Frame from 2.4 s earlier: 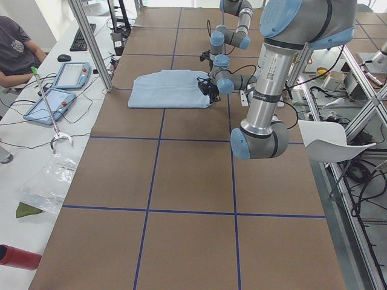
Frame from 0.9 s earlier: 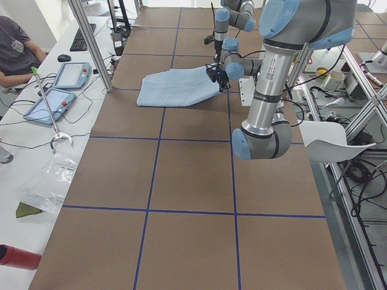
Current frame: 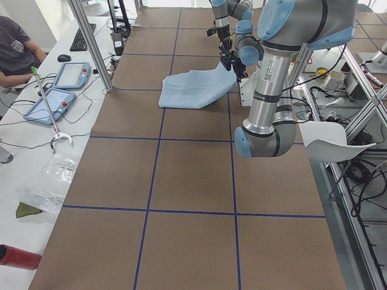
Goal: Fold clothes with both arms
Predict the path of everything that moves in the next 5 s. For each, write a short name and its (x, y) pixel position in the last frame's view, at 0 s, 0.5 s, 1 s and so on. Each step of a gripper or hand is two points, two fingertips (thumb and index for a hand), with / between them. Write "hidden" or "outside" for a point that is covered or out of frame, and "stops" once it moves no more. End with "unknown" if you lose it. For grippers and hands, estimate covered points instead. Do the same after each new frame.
light blue shirt: (196, 88) (192, 89) (188, 90) (185, 90) stops
human hand: outside outside outside (5, 40)/(1, 37) outside outside outside outside (27, 47)/(31, 47) outside outside
robot's left gripper: (238, 82)/(238, 82) (220, 82)/(220, 82) (200, 81)/(200, 81) (179, 86)/(179, 85) (168, 93)/(167, 93) (166, 92)/(166, 92) (165, 98)/(161, 89) (159, 101)/(155, 89) (148, 119)/(149, 105) (139, 161)/(147, 146) (152, 209)/(161, 190)
robot's right gripper: (229, 59)/(229, 59) (211, 59)/(211, 59) (193, 58)/(194, 58) (178, 66)/(179, 66) (171, 73)/(171, 73) (167, 75)/(170, 73) (162, 73)/(170, 68) (165, 74)/(171, 69) (161, 51)/(163, 45) (171, 26)/(170, 21) (186, 17)/(186, 12)

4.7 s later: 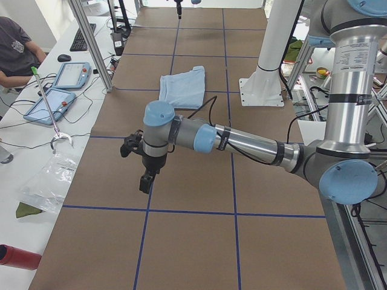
robot's left gripper: (146, 190)/(156, 173) (148, 210)/(159, 190) (152, 221)/(161, 200) (163, 209)/(167, 189) (176, 201)/(179, 181) (181, 206)/(186, 185) stops
robot's right gripper: (180, 20)/(179, 15) (189, 15)/(188, 10) (190, 15)/(189, 10) (189, 15)/(190, 10) (189, 15)/(190, 10) (191, 15)/(191, 11) (191, 9)/(192, 4) (193, 4)/outside stops

